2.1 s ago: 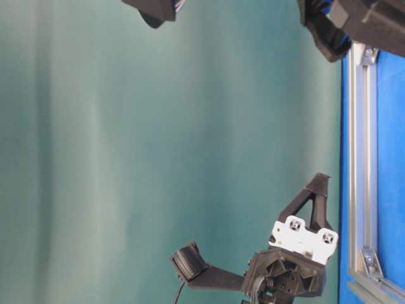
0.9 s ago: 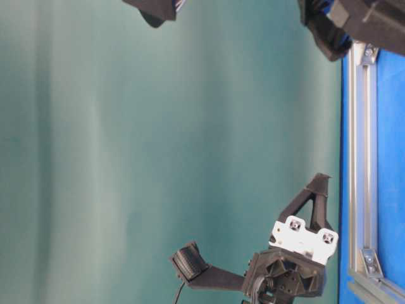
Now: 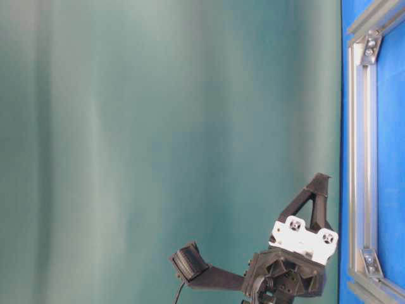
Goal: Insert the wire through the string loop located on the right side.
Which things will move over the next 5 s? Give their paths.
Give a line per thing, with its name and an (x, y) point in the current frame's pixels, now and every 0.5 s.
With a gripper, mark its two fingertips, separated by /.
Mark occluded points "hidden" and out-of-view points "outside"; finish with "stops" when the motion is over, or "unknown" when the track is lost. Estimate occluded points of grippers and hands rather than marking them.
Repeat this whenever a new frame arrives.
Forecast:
left gripper: (328, 176)/(324, 174) (328, 176)/(324, 174) (328, 176)/(324, 174) (328, 176)/(324, 174) (328, 176)/(324, 174) (328, 176)/(324, 174) (328, 176)/(324, 174) (328, 176)/(324, 174) (327, 176)/(323, 174) (330, 173)/(326, 171) (356, 163)/(350, 161)

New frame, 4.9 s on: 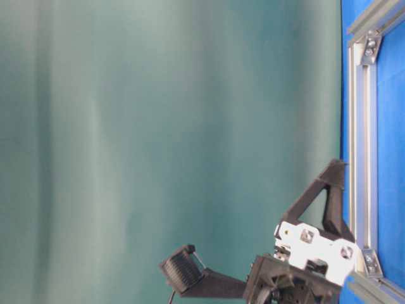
left gripper: (344, 163)/(339, 161) (401, 163)/(393, 161) (396, 90)/(388, 89) (391, 16)/(382, 16) outside outside outside outside outside outside outside

